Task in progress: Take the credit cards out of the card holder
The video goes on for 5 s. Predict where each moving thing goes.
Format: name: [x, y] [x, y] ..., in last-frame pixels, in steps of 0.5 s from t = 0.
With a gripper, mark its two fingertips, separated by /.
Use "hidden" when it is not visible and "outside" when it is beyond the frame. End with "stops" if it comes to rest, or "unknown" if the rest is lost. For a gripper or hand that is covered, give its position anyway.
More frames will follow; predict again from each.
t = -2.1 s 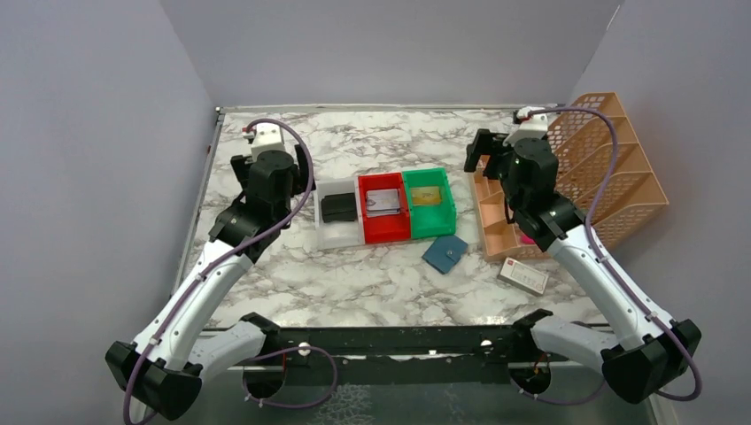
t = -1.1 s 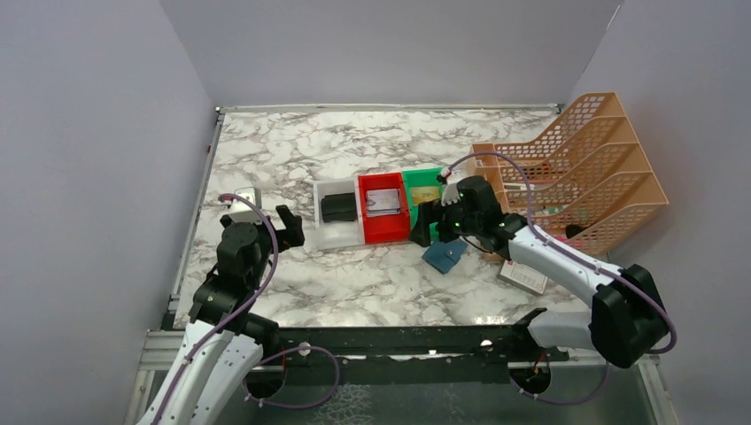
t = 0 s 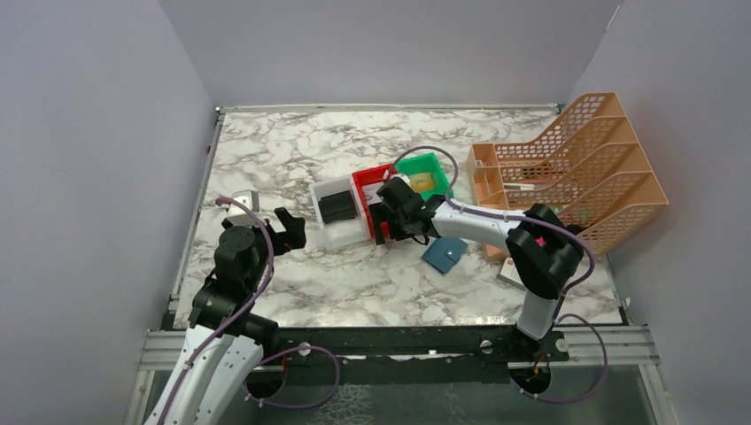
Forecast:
blue card holder: [445, 254] [445, 254] [445, 254] [441, 258] [423, 276] [401, 292] stops
robot's left gripper: [269, 224]/[302, 218] [270, 224]/[303, 218] [271, 225]/[303, 218] [271, 225]/[304, 218] [272, 225]/[305, 219] [273, 225]/[306, 219] [274, 226]/[306, 219] [275, 226]/[307, 219] [269, 228]/[302, 219] [284, 228]/[316, 224] [299, 234]/[328, 232]
robot's right gripper: [378, 238]/[408, 230] [375, 235]/[404, 227] [437, 244]/[470, 250] [438, 245]/[461, 251] [422, 274]/[436, 272] [392, 281]/[409, 268] [400, 290]/[412, 281] [402, 283]/[410, 278] [387, 274]/[393, 270] [398, 289]/[411, 283] [391, 282]/[403, 277]

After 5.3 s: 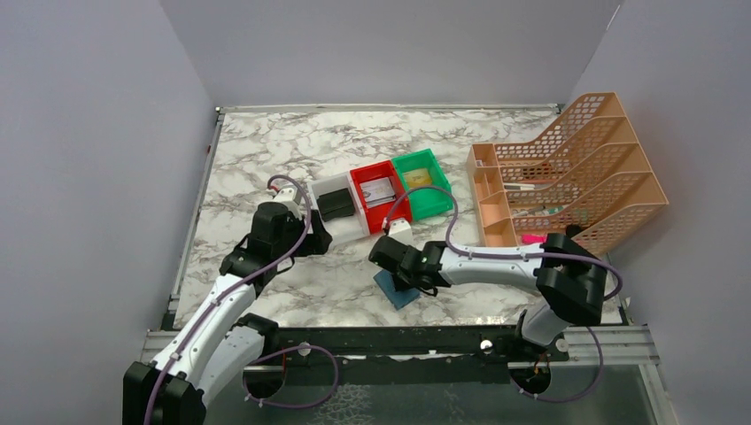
blue card holder: [397, 288] [393, 289] [379, 294] [389, 295] [389, 294] [387, 293] [373, 296] [379, 293] [393, 291] stops
robot's left gripper: [307, 238]/[331, 237] [325, 243]/[344, 244] [344, 269]/[362, 268] [376, 283]/[398, 287] [384, 285]/[405, 290] [367, 278]/[379, 279] [342, 275]/[357, 274] [341, 272]/[358, 271] [361, 280]/[381, 283] [384, 288]/[400, 292] [377, 289]/[397, 293]
robot's right gripper: [398, 280]/[404, 277] [403, 280]/[403, 280] [396, 282]/[396, 282] [410, 291]/[410, 291] [407, 286]/[407, 286] [399, 283]/[399, 283] [366, 282]/[366, 282] [404, 280]/[404, 281] [437, 294]/[438, 295] stops

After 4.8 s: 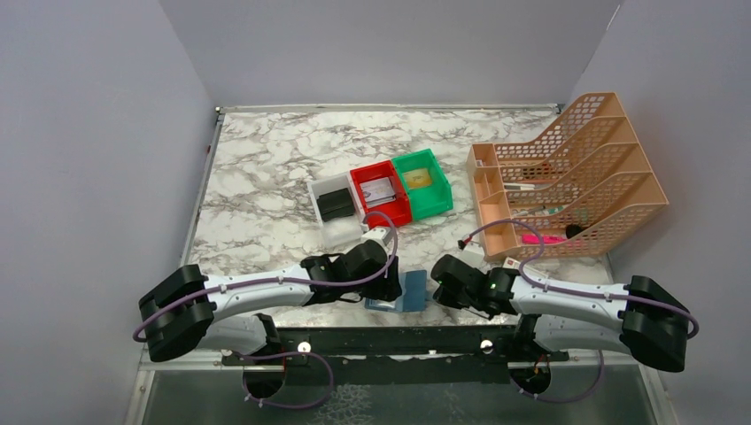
robot's right gripper: [436, 295]/[437, 295] [438, 296]/[440, 296] [438, 296]/[440, 296] [438, 296]/[440, 297] [428, 280]/[439, 282] [406, 273]/[412, 273] [418, 287]/[425, 287] [415, 298]/[422, 298] [403, 297]/[410, 297] stops

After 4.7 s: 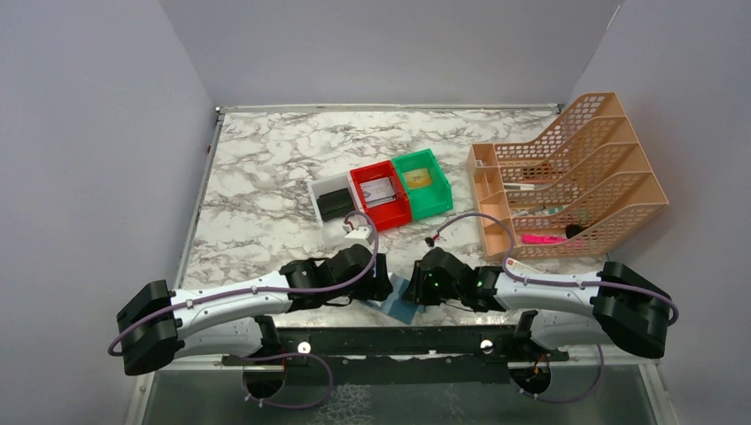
robot's left gripper: [370, 286]/[392, 289] [368, 292]/[390, 295] [379, 295]/[396, 298] [395, 303]/[411, 307] [407, 301]/[424, 307] [410, 307]/[427, 313] [414, 308]/[430, 315] [397, 295]/[417, 301] [385, 294]/[407, 300] stops
robot's right gripper: [403, 296]/[410, 297] [402, 297]/[409, 297] [400, 297]/[407, 297] [404, 291]/[412, 292] [417, 284]/[426, 287] [412, 283]/[422, 284] [411, 286]/[418, 286] [420, 288]/[425, 289] [420, 290]/[427, 291] stops

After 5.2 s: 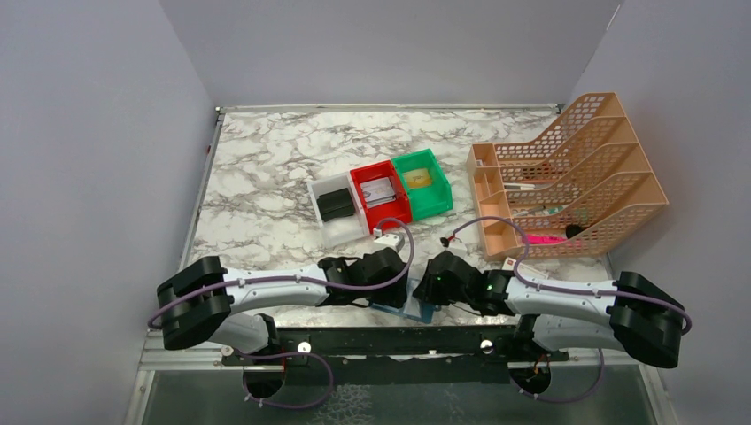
robot's left gripper: [385, 293]/[406, 298] [383, 293]/[404, 299] [383, 294]/[402, 300] [399, 298]/[416, 304] [410, 299]/[426, 305] [419, 300]/[435, 308] [378, 270]/[403, 276] [332, 259]/[359, 258] [330, 262]/[356, 261] [332, 264]/[358, 262] [345, 269]/[369, 268]
robot's right gripper: [415, 293]/[421, 294] [414, 293]/[420, 294] [413, 293]/[420, 294] [411, 293]/[418, 293] [418, 287]/[426, 288] [427, 285]/[438, 289] [417, 281]/[429, 281] [393, 290]/[412, 285] [395, 301]/[416, 293] [400, 297]/[408, 295] [401, 300]/[404, 299]

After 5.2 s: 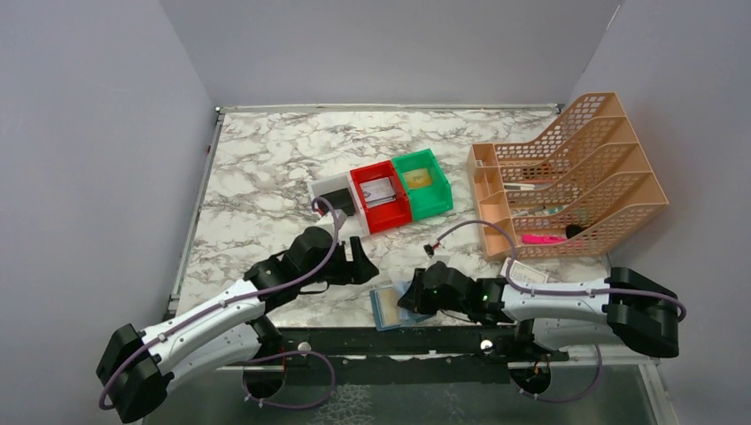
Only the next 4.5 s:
robot's left gripper: [357, 271]/[379, 272] [388, 289]/[406, 290] [399, 295]/[417, 294] [410, 293]/[427, 292] [426, 297]/[442, 296] [424, 301]/[442, 300] [408, 289]/[430, 290] [388, 291]/[408, 294] [392, 302]/[406, 305] [394, 305]/[402, 307]
robot's right gripper: [399, 302]/[402, 302] [400, 301]/[402, 301] [403, 303]/[406, 303] [410, 302]/[419, 305] [431, 302]/[439, 305] [435, 305]/[438, 306] [419, 307]/[424, 308] [403, 306]/[409, 306] stops

